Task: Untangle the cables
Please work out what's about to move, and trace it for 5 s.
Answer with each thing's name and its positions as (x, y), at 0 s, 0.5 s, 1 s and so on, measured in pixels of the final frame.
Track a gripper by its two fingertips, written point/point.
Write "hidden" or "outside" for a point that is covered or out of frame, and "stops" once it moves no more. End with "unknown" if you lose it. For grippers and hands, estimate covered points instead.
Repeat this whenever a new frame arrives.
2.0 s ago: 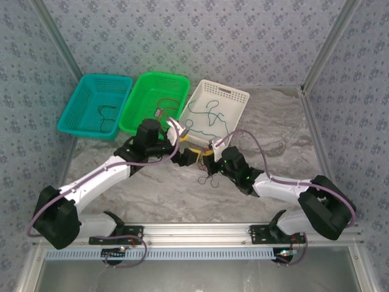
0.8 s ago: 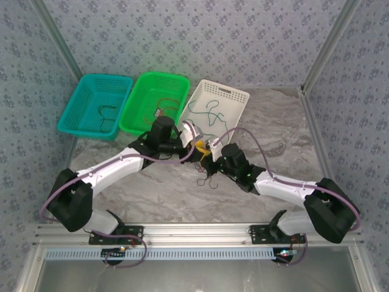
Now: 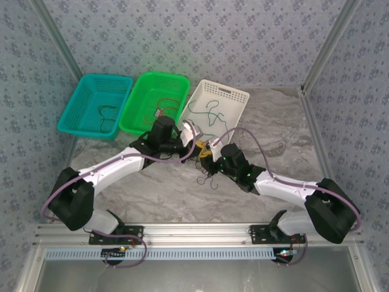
red cable: (201, 160) (197, 154) (194, 156) (193, 158) (189, 159) (181, 154) (170, 148) (168, 156) (175, 174) (172, 179) (173, 178)
black cable: (206, 174) (204, 170) (203, 172) (204, 172) (206, 165) (204, 164) (198, 164) (195, 163) (201, 163) (195, 160) (176, 152)
robot's left gripper: (204, 148)/(204, 148) (199, 145)/(199, 145) (191, 146)/(192, 146) (187, 145)/(187, 145) (185, 146)/(185, 146) (172, 146)/(172, 146) (149, 136)/(149, 136) (165, 144)/(170, 144) (194, 151)/(206, 166) (199, 160)/(200, 160) (172, 142)/(173, 143)
robot's right gripper: (201, 157)/(203, 155) (200, 158)/(215, 151) (204, 164)/(220, 154) (215, 166)/(232, 157) (221, 152)/(241, 148) (218, 161)/(236, 154) (223, 177)/(240, 169) (225, 160)/(246, 157) (219, 151)/(239, 149) (226, 148)/(246, 148) (245, 146)/(265, 153)

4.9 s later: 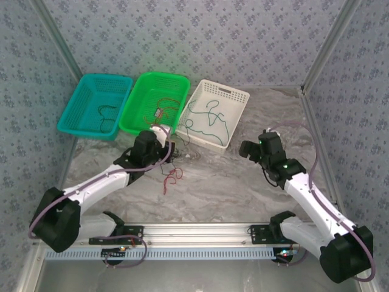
red cable: (173, 178) (174, 177) (174, 176) (174, 174) (184, 170) (208, 159) (240, 152) (283, 155) (304, 156) (301, 144) (258, 128)
black cable: (176, 152) (173, 151) (170, 150) (169, 151) (173, 153) (183, 152) (193, 151) (204, 153) (211, 155) (212, 156) (203, 158)
robot's left gripper: (174, 143)/(174, 143) (177, 133)/(178, 133) (173, 134)/(174, 134) (166, 136)/(166, 136) (166, 159)/(166, 158) (177, 161)/(177, 161) (181, 159)/(182, 159) (182, 159)/(182, 159) (173, 159)/(173, 158) (167, 157)/(167, 157) (150, 164)/(169, 157)
robot's right gripper: (245, 146)/(265, 152) (218, 153)/(234, 152) (191, 169)/(202, 165) (175, 172)/(182, 168) (185, 166)/(185, 166) (207, 159)/(207, 159) (258, 151)/(258, 151) (307, 155)/(307, 155) (352, 164)/(352, 164) (328, 137)/(328, 137) (269, 117)/(269, 117)

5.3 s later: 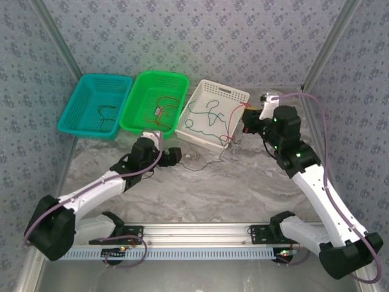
red cable: (233, 123) (225, 118) (218, 113) (220, 102) (204, 103) (202, 98) (243, 98) (245, 98) (167, 93) (167, 102) (167, 102)
black cable: (202, 158) (197, 157) (193, 155) (192, 150) (186, 151) (178, 152) (165, 155) (153, 159) (152, 158) (153, 158) (156, 156)
robot's left gripper: (160, 151)/(179, 150) (196, 132)/(210, 150) (208, 140)/(210, 142) (182, 152)/(190, 156) (187, 136)/(203, 148) (196, 128)/(199, 130) (145, 131)/(145, 131) (130, 145)/(130, 144) (147, 148)/(147, 148) (151, 138)/(152, 138) (167, 124)/(167, 124)
robot's right gripper: (245, 110)/(245, 110) (217, 110)/(217, 110) (230, 97)/(230, 97) (238, 77)/(238, 77) (208, 82)/(208, 82) (210, 81)/(210, 81) (272, 84)/(272, 84) (241, 86)/(241, 86) (165, 81)/(166, 80) (177, 110)/(195, 105) (181, 145)/(197, 135)

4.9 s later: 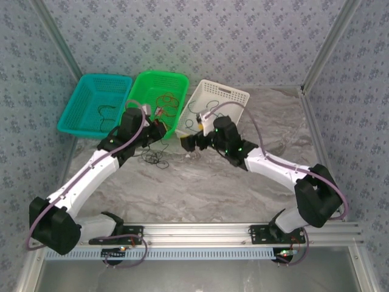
black cable: (155, 156) (162, 156) (163, 156) (179, 162) (194, 167) (196, 170) stops
robot's left gripper: (164, 128)/(164, 128) (174, 122)/(174, 122) (175, 123)/(175, 123) (172, 130)/(178, 127) (157, 142)/(175, 136) (166, 153)/(184, 152) (178, 162)/(192, 158) (181, 163)/(191, 159) (185, 161)/(185, 161) stops
robot's right gripper: (182, 136)/(199, 127) (170, 146)/(185, 135) (169, 141)/(173, 139) (183, 142)/(183, 142) (207, 151)/(207, 151) (220, 165)/(234, 166) (207, 162)/(227, 160) (207, 163)/(228, 161) (201, 163)/(220, 159) (196, 171)/(207, 166) (193, 168)/(199, 164)

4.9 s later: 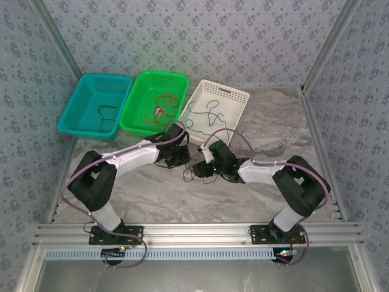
black cable: (196, 171) (199, 167) (200, 161) (193, 152) (186, 147) (185, 141) (185, 141) (185, 141) (185, 140) (187, 140) (189, 139)
robot's left gripper: (186, 161)/(186, 161) (182, 162)/(182, 162) (182, 150)/(183, 150) (183, 137)/(183, 137) (184, 122)/(184, 122) (183, 118)/(184, 118) (181, 117)/(181, 117) (181, 117)/(181, 117) (180, 117)/(180, 117) (179, 116)/(180, 116) (165, 127)/(166, 127)
robot's right gripper: (194, 168)/(202, 164) (201, 159)/(201, 159) (205, 153)/(205, 153) (192, 155)/(209, 150) (194, 154)/(208, 147) (185, 148)/(196, 140) (184, 141)/(199, 132) (176, 146)/(187, 141) (181, 143)/(184, 141) (185, 138)/(185, 138) (199, 127)/(199, 127)

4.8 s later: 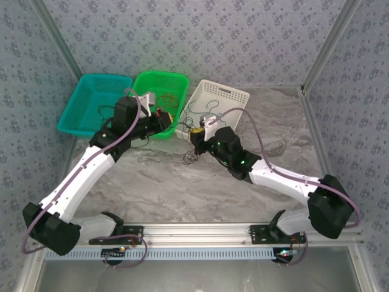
black cable: (188, 139) (191, 139) (192, 146) (225, 154) (252, 160) (232, 161) (216, 162) (215, 162) (208, 158) (195, 152) (193, 151)
robot's left gripper: (171, 119)/(171, 119) (160, 135)/(160, 135) (157, 149)/(158, 149) (136, 152)/(136, 152) (129, 157)/(133, 152) (179, 142)/(193, 148) (207, 138)/(218, 155) (213, 136)/(218, 144) (207, 132)/(207, 132) (194, 126)/(194, 126) (192, 127)/(193, 128)
robot's right gripper: (191, 131)/(191, 131) (208, 125)/(208, 125) (226, 120)/(226, 120) (262, 128)/(262, 128) (277, 130)/(277, 130) (227, 127)/(227, 127) (210, 129)/(210, 129) (208, 128)/(208, 128) (210, 128)/(222, 123) (213, 156)/(230, 152) (193, 166)/(205, 160)

